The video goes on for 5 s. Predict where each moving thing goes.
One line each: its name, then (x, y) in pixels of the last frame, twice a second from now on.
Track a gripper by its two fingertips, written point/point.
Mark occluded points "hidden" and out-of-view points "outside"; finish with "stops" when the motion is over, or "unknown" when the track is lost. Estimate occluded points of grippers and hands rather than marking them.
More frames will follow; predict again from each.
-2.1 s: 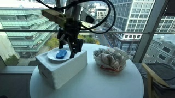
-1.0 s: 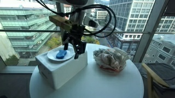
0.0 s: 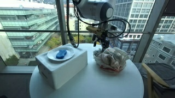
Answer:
pink cloth: (109, 60) (109, 60) (109, 61) (109, 60) (109, 60) (109, 60) (116, 76) (109, 83) (105, 87) (104, 88) (104, 88)
white towel: (107, 57) (107, 57) (107, 57) (107, 57) (107, 57) (107, 57) (110, 66) (109, 71) (109, 72) stops
gripper: (103, 52)/(95, 47) (108, 58)/(101, 54) (109, 59)/(104, 56) (107, 60)/(106, 59) (106, 54)/(105, 53) (109, 49)/(109, 48) (118, 61)/(117, 59) (109, 72)/(109, 71) (108, 81)/(107, 77) (110, 72)/(107, 65) (111, 62)/(108, 55)

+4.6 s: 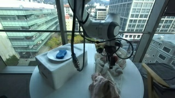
white towel: (109, 73) (109, 73) (109, 73) (109, 73) (109, 73) (109, 73) (109, 73) (108, 71) (106, 68) (98, 68) (88, 73)
gripper: (111, 69)/(108, 62) (110, 60)/(106, 54) (109, 60)/(105, 54) (113, 63)/(109, 57) (114, 66)/(110, 60) (112, 66)/(110, 62) (112, 65)/(112, 65) (109, 63)/(109, 62) (107, 53)/(107, 52) (95, 49)/(94, 49) (82, 60)/(81, 59)

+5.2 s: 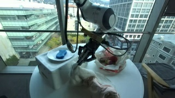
pink cloth: (103, 90) (103, 90) (103, 90) (103, 90) (103, 90) (103, 90) (103, 90) (105, 90) (115, 89) (126, 83) (132, 79)
white towel: (87, 78) (83, 85) (83, 85) (83, 85) (83, 85) (83, 85) (83, 85) (84, 85) (89, 86) (98, 87) (103, 87)
gripper: (80, 66)/(78, 64) (81, 75)/(75, 66) (94, 82)/(87, 71) (103, 92)/(98, 81) (109, 94)/(106, 81) (111, 96)/(110, 83) outside/(109, 90) outside/(114, 97) (127, 90)/(127, 89) (134, 76)/(134, 76) (143, 63)/(143, 62)

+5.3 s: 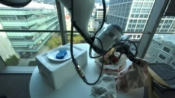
pink cloth: (133, 77) (133, 80) (133, 81) stops
gripper: (140, 64)/(140, 63) (137, 70)/(135, 66) (127, 62)/(122, 56) (110, 61)/(106, 54) (100, 69)/(94, 62) (98, 75)/(91, 67) (97, 77)/(89, 69) (95, 86)/(86, 78) (99, 92)/(90, 83) (101, 94)/(95, 85) (100, 92)/(97, 88)

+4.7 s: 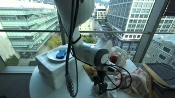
white towel: (104, 87) (103, 87) (98, 89) (93, 89) (90, 89) (90, 89) (93, 90) stops
gripper: (100, 94)/(95, 86) (98, 92)/(97, 90) (89, 93)/(89, 92) (76, 92)/(76, 91) (77, 90)/(77, 89) (89, 89)/(88, 88) (102, 93)/(102, 92) (106, 95)/(106, 93) outside/(111, 91) (100, 89)/(100, 76) (85, 85)/(84, 73)

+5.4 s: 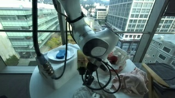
white towel: (95, 90) (95, 90) (95, 90) (95, 90) (95, 90) (97, 88) (101, 88) (104, 89) (101, 91) (100, 90) (99, 90)
gripper: (84, 85)/(83, 74) (88, 86)/(87, 76) (91, 89)/(90, 79) (92, 90)/(92, 83) (90, 85)/(90, 85) (95, 81)/(95, 80) (113, 81)/(113, 80) (130, 88)/(130, 87) outside/(133, 92) (112, 88)/(113, 77) (91, 83)/(92, 72)

